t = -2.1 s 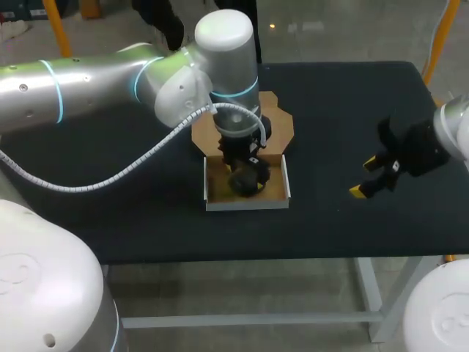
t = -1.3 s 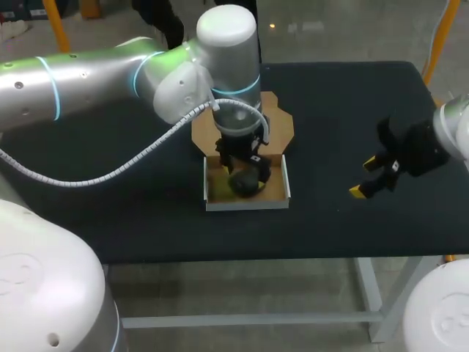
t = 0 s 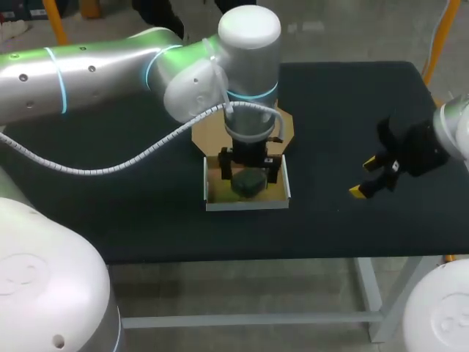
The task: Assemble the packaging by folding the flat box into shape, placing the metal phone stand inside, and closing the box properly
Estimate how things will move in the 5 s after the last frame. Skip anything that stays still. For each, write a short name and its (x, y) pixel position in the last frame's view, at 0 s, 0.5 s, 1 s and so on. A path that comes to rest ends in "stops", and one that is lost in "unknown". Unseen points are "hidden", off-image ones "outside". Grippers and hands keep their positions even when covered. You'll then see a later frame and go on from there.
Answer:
robot's left gripper: (248, 182) (249, 182) (249, 182) (249, 181) (247, 185) (247, 193) (247, 193) (247, 193) (247, 193) (247, 193) (247, 206)

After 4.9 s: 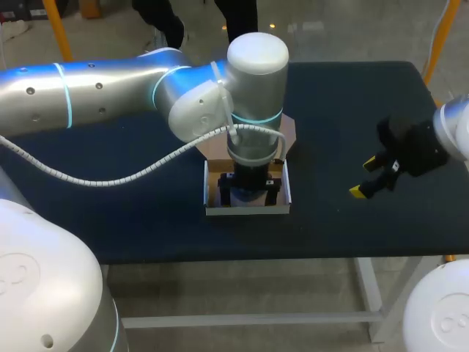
cardboard box: (245, 157) (245, 160) (245, 165) (244, 169) stops
dark metal phone stand: (250, 186) (250, 189) (249, 194) (249, 199) stops
robot's left gripper: (247, 206) (247, 209) (245, 215) (245, 223) (246, 224) (247, 213) (242, 213) (244, 187) (237, 178) (223, 167) (216, 165)

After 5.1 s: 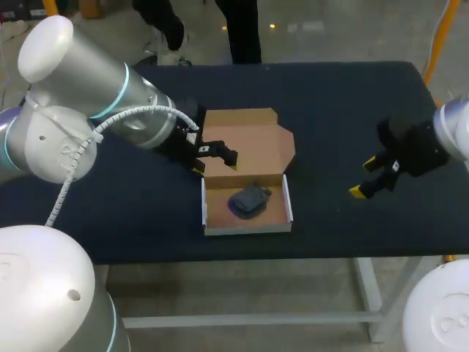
robot's left gripper: (216, 165) (212, 165) (207, 159) (195, 152) (187, 149) (182, 148) (180, 147) (181, 142) (183, 142) (182, 144) (191, 143)
robot's right gripper: (365, 177) (361, 175) (358, 172) (350, 160) (344, 151) (334, 141) (326, 132) (321, 125) (320, 122) (318, 119) (313, 117)

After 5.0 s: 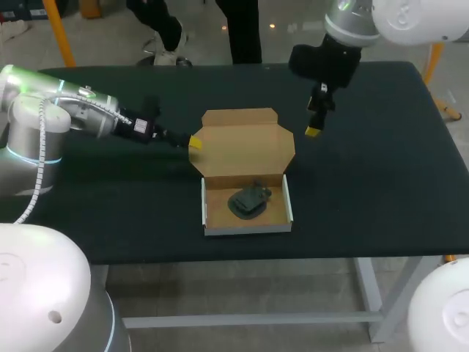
robot's left gripper: (191, 143) (199, 145) (202, 144) (206, 144) stops

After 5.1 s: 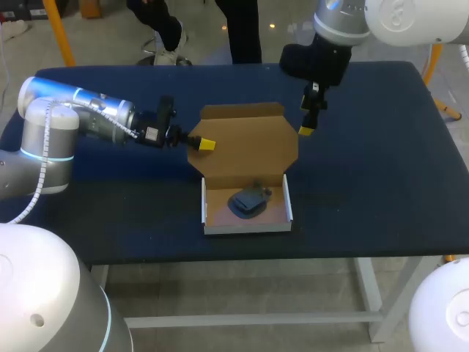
cardboard box: (245, 168) (245, 171) (245, 173) (245, 177) (245, 181) stops
robot's left gripper: (209, 144) (209, 144) (210, 146) (210, 150) (209, 153) stops
robot's right gripper: (306, 116) (306, 116) (305, 113) (302, 110) (301, 108) (298, 106) (287, 102) (270, 101) (256, 108) (249, 115) (246, 121)

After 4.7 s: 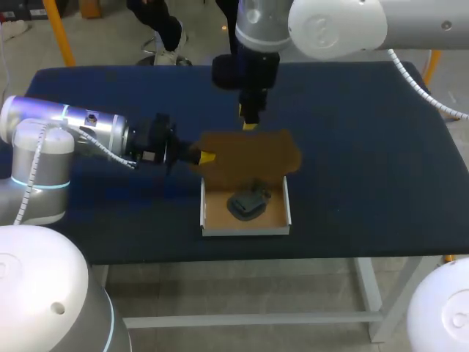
robot's right gripper: (247, 118) (245, 124) (246, 131) (245, 135) (243, 126) (247, 115) (244, 111) (240, 117) (242, 125) (242, 131) (241, 133)

